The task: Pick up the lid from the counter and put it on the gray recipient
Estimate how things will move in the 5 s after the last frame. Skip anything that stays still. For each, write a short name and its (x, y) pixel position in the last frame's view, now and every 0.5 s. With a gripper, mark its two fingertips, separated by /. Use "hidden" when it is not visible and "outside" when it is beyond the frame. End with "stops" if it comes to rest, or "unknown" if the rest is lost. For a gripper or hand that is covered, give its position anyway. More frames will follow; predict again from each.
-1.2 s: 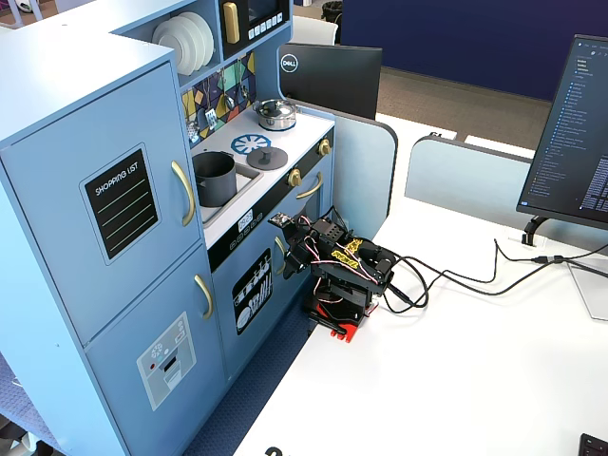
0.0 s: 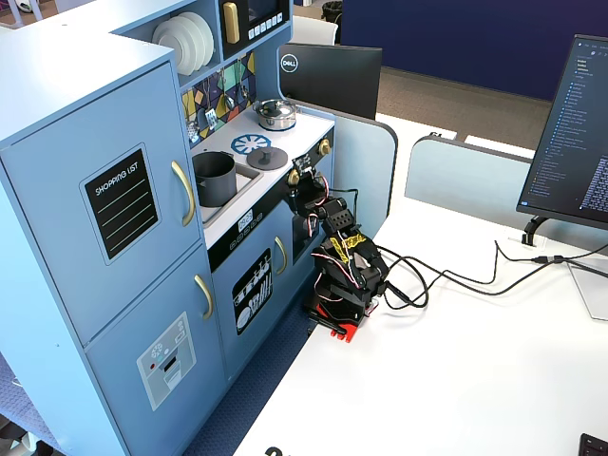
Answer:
gray round lid: (267, 158) (267, 158) (267, 158) (267, 157) (267, 155) (268, 154) (261, 142) (234, 138) (215, 151) (211, 160) (212, 162)
black robot gripper: (284, 199)/(288, 196) (274, 184)/(281, 180) (264, 169)/(273, 164) (259, 158)/(269, 153) (260, 154)/(269, 149) (261, 150)/(269, 146) (255, 137)/(262, 134) (227, 134)/(232, 130) (207, 147)/(212, 142) (203, 156)/(208, 151) (200, 162)/(208, 152)

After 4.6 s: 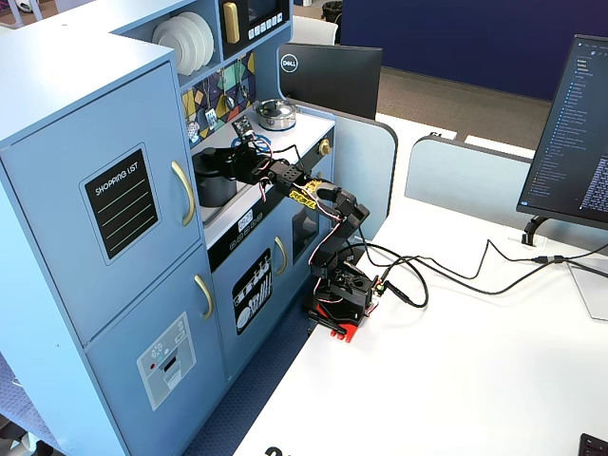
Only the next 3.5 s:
black robot gripper: (202, 158)/(207, 152) (199, 162)/(208, 152) (216, 180)/(228, 167) (232, 197)/(248, 182) (255, 230)/(267, 219) (278, 269)/(280, 267) (284, 279)/(286, 277) (284, 279)/(286, 277)

